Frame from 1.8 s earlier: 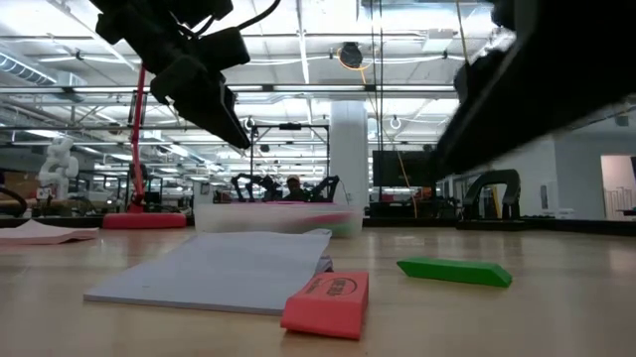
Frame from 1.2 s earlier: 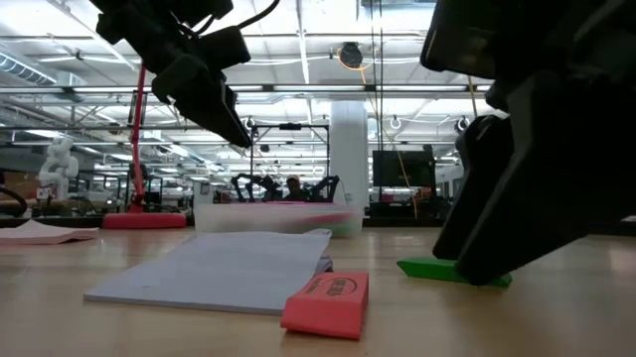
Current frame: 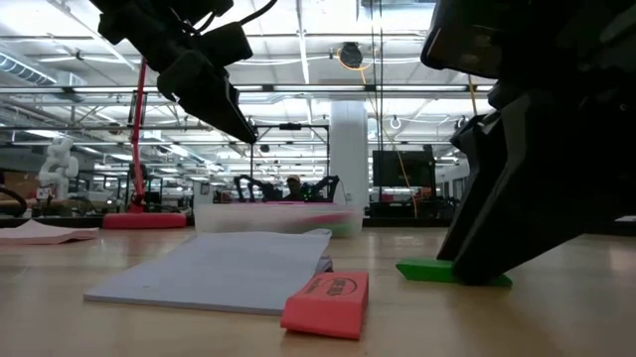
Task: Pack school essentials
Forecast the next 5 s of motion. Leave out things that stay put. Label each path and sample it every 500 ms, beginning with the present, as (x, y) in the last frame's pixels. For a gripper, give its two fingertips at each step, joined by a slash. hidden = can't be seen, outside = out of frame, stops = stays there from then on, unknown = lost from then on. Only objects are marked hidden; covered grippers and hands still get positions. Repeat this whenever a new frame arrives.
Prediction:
green eraser: (454, 273) (447, 241) hidden hidden hidden hidden hidden hidden hidden (362, 48) (330, 109)
robot's left gripper: (254, 142)/(250, 141) (257, 139)/(253, 138) (278, 101)/(268, 97) outside/(276, 11) outside outside outside outside outside outside (325, 106)/(326, 106)
robot's right gripper: (460, 282)/(450, 272) (447, 243)/(438, 237) (400, 118)/(395, 121) (393, 15)/(389, 27) outside outside outside outside outside outside outside

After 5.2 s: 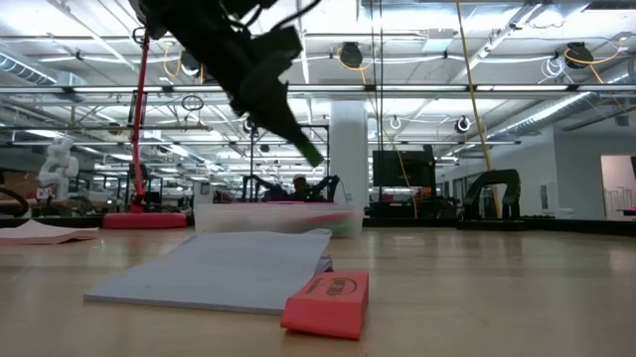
green eraser: (308, 151) (268, 176) (228, 201) (223, 216) (227, 225) stops
robot's left gripper: (302, 141)/(303, 141) (253, 169)/(255, 168) (225, 191)/(228, 190) (224, 183)/(231, 179) (238, 111)/(242, 100) (237, 91)/(239, 79) (240, 88)/(242, 75) (240, 88)/(242, 75) (240, 88)/(242, 75) (241, 89)/(243, 77) (249, 51)/(243, 37)
robot's right gripper: outside outside outside outside outside outside/(558, 127) outside outside outside outside outside

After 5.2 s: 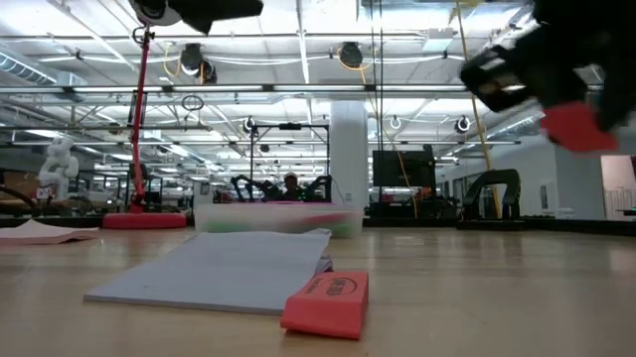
red eraser: (578, 127) (458, 91) (415, 63) (413, 38) (413, 24) (393, 34) (356, 56) (319, 78) (280, 155) (266, 191) (250, 204)
robot's left gripper: (260, 10)/outside outside outside/(352, 12) (393, 18)/(384, 43) (395, 26)/(392, 35) (397, 24)/(394, 30) (391, 32)/(389, 37) (332, 58)/(330, 61) (270, 158)/(268, 161) (262, 187)/(260, 189) (250, 197)/(242, 203)
robot's right gripper: (596, 131)/(559, 140) (424, 71)/(413, 85) (419, 59)/(410, 76) (411, 28)/(401, 48) (411, 13)/(400, 36) (407, 16)/(396, 39) outside/(377, 38) outside/(425, 12) outside/(431, 7) stops

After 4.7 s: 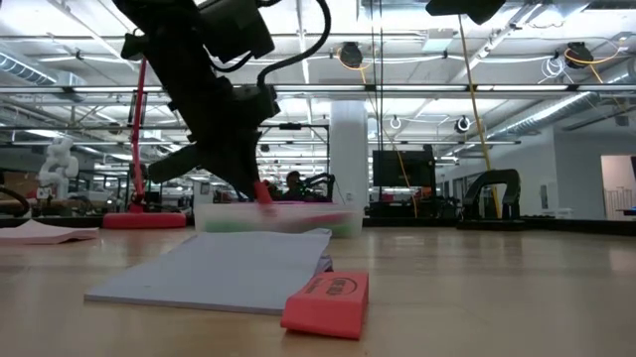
red eraser: (263, 198) (240, 207) (233, 209) (233, 213) stops
robot's left gripper: (257, 195)/(255, 197) (247, 193)/(233, 205) (236, 189)/(217, 203) (242, 154)/(231, 162) (242, 185)/(238, 192) (232, 195)/(232, 196) (235, 200)/(234, 201) (226, 201)/(226, 201) (233, 197)/(233, 197) stops

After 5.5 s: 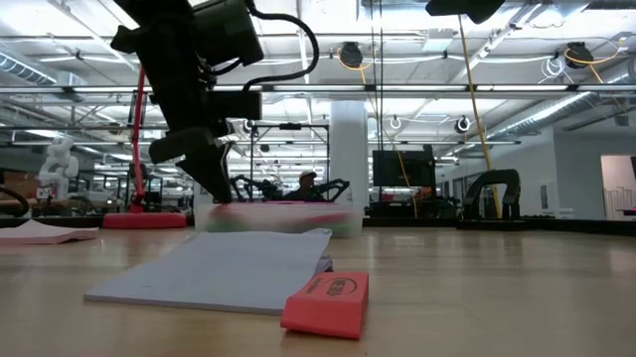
red eraser: (327, 303) (327, 303) (327, 303) (327, 303) (327, 303) (326, 298) (322, 268) (304, 283) (293, 301) (292, 306) (289, 313)
robot's left gripper: (228, 203)/(227, 203) (226, 202)/(226, 203) (244, 120)/(244, 120) (188, 142)/(187, 142) (184, 150)/(183, 151) (190, 141)/(188, 141) (191, 141)/(190, 141) stops
robot's right gripper: outside/(430, 6) outside/(430, 6) outside/(412, 38) (384, 13)/(300, 76) (403, 184)/(283, 190) (373, 235)/(296, 218) (404, 297)/(337, 277) (414, 300)/(361, 288) (390, 286)/(321, 263) (356, 344)/(296, 304) (342, 326)/(312, 307)

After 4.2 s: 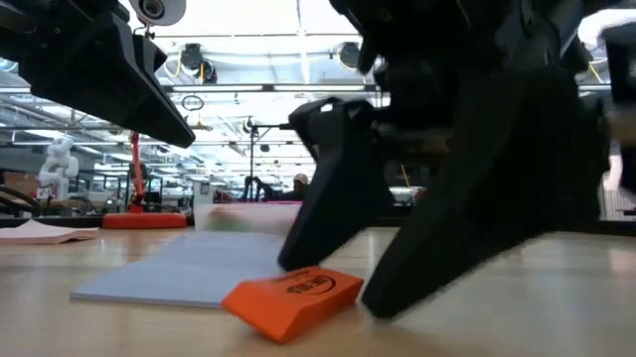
red eraser: (293, 301) (291, 309) (284, 290) (271, 233) (258, 175) (252, 146) (247, 155) (238, 178) (235, 193) (236, 203) (237, 211)
lavender paper pad: (212, 271) (220, 274) (226, 275) (231, 270) (235, 266) stops
robot's left gripper: (193, 141)/(191, 141) (195, 138)/(194, 139) (195, 139)/(193, 139) (195, 139)/(193, 139) (136, 186)/(134, 187) (109, 150)/(108, 152) (135, 131)/(134, 132) (159, 122)/(158, 123) (164, 126)/(163, 127) (144, 136)/(143, 138) (96, 163)/(94, 165)
robot's right gripper: (367, 301)/(297, 268) (349, 333)/(304, 304) (336, 302)/(308, 286) (327, 210)/(302, 203) (269, 139)/(267, 139) (260, 140)/(263, 140) (255, 139)/(257, 140) (247, 175)/(249, 175) (248, 181)/(253, 181) (275, 152)/(278, 155) (353, 106)/(352, 107)

